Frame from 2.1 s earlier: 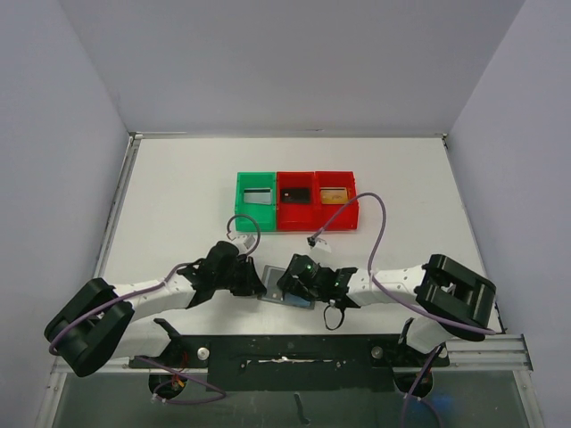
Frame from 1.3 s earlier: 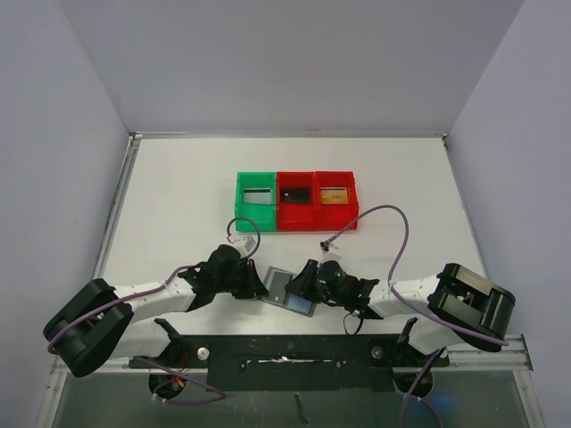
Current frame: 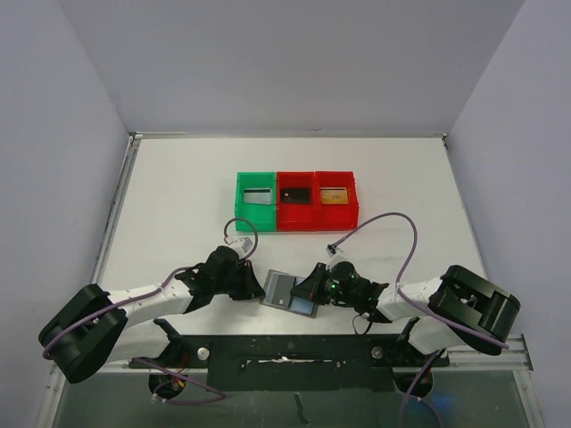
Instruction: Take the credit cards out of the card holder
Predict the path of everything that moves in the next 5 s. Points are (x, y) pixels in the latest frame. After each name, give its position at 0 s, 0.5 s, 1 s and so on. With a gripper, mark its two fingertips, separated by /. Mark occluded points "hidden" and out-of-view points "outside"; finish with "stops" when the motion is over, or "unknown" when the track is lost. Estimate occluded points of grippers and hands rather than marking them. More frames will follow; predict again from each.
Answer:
black credit card: (283, 290) (283, 297) (281, 299) (285, 299) (288, 299) (288, 299) (291, 298) (297, 298) (293, 299) (290, 298) (288, 297)
robot's left gripper: (265, 294)/(265, 294) (268, 294)/(273, 294) (276, 298)/(276, 298) (275, 296)/(275, 296) (275, 295)/(277, 295) (282, 297)/(282, 297) stops

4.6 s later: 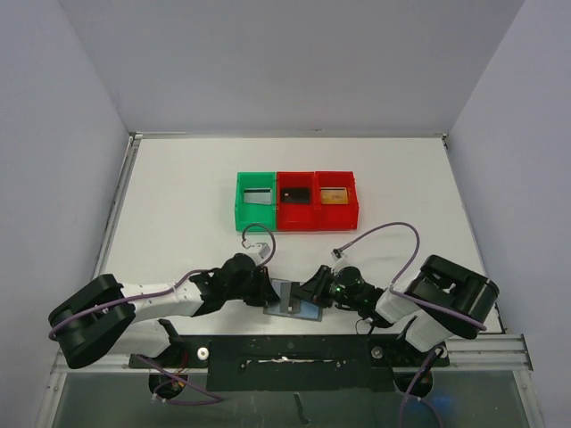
black credit card: (290, 298) (288, 297) (287, 296) (289, 295) (291, 296) (293, 296) (293, 296) (293, 295) (295, 295) (299, 292) (297, 285)
robot's left gripper: (279, 300)/(279, 300) (283, 301)/(283, 301) (284, 301)/(284, 301) (282, 301)/(282, 301) (281, 302)/(281, 302) (282, 303)/(282, 303) (285, 302)/(285, 302) (286, 302)/(286, 302) (286, 302)/(286, 302) (282, 292)/(286, 293) (266, 265)/(276, 265)

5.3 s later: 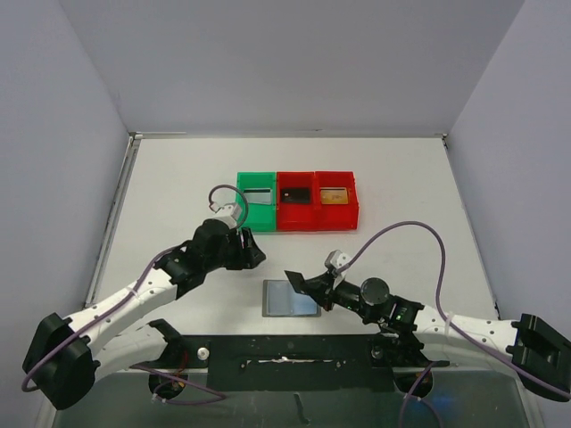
black credit card: (296, 282) (306, 257) (315, 233) (320, 210) (300, 198) hidden hidden hidden hidden hidden hidden
robot's left gripper: (252, 256)/(264, 256) (221, 245)/(244, 244) (193, 234)/(217, 230) (180, 236)/(205, 231) (167, 232)/(194, 225) stops
robot's right gripper: (299, 284)/(299, 284) (297, 263)/(297, 263) (325, 234)/(325, 234) (319, 210)/(319, 210) (304, 192)/(304, 192) (300, 189)/(300, 189) (300, 184)/(300, 184) (302, 183)/(302, 182) (303, 190)/(303, 185) (300, 199)/(303, 184) (297, 186)/(311, 164)

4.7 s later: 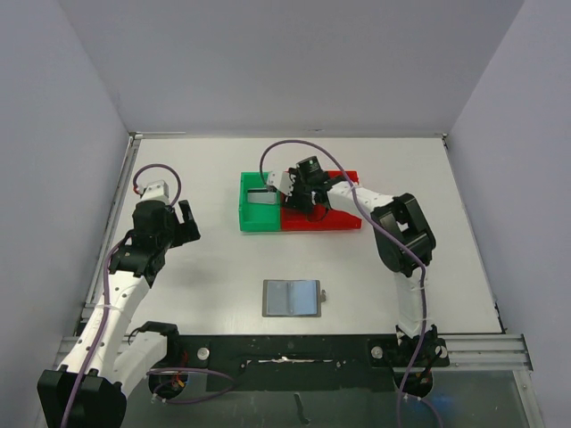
robot's left gripper: (169, 231)/(195, 225) (167, 231)/(193, 225) (165, 231)/(191, 224) (164, 231)/(191, 224) (166, 230)/(192, 224) (167, 230)/(193, 224) (226, 255)/(243, 252) (271, 286)/(284, 285) (267, 295)/(275, 293) (272, 298)/(278, 297) (278, 297)/(283, 296)
robot's right gripper: (299, 202)/(303, 185) (299, 164)/(324, 145) (324, 203)/(349, 209) (271, 262)/(299, 260) (267, 286)/(290, 283) (271, 290)/(284, 289) (279, 288)/(282, 288) stops

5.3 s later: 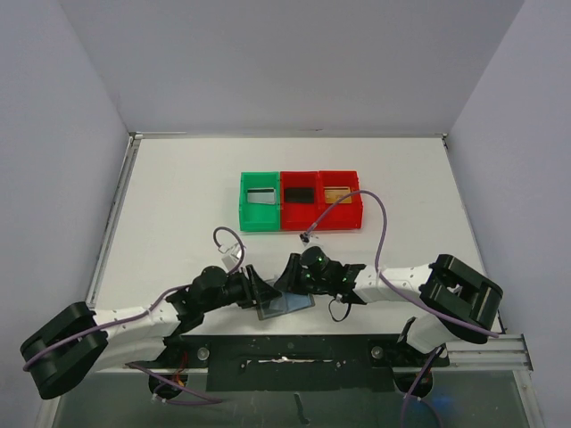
robot's left gripper: (275, 295)/(281, 294) (270, 298)/(278, 296) (280, 298)/(287, 297) (298, 292)/(304, 292) (292, 287)/(299, 288) (247, 279)/(257, 276) (227, 286)/(239, 281) (230, 287)/(242, 282) (231, 286)/(243, 281) (242, 288)/(253, 285) (234, 286)/(245, 281)
robot's right gripper: (276, 285)/(279, 286) (279, 284)/(281, 285) (277, 284)/(282, 285) (294, 267)/(307, 271) (295, 270)/(310, 273) (267, 281)/(284, 280) (261, 291)/(280, 287) (262, 293)/(282, 289) (266, 293)/(281, 289) (268, 289)/(279, 288) (259, 292)/(278, 287)

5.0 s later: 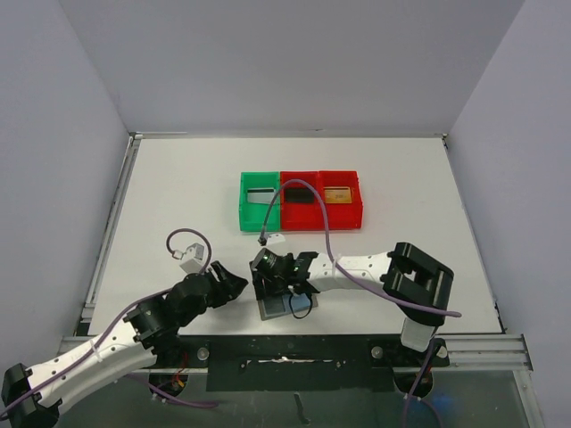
robot's left gripper: (235, 286)/(246, 281) (230, 288)/(240, 283) (238, 288)/(249, 284) (237, 286)/(248, 282) (242, 289)/(253, 285) (254, 291)/(263, 289) (264, 296)/(270, 294) (269, 300)/(275, 298) (280, 290)/(286, 289) (288, 279)/(293, 278) (276, 285)/(282, 283)
robot's right gripper: (259, 291)/(278, 287) (262, 292)/(278, 288) (260, 292)/(278, 287) (262, 292)/(277, 288) (263, 289)/(276, 287) (260, 286)/(271, 286) (260, 286)/(271, 286) (259, 287)/(273, 286) (272, 273)/(295, 272) (299, 269)/(310, 269) (293, 280)/(297, 279)

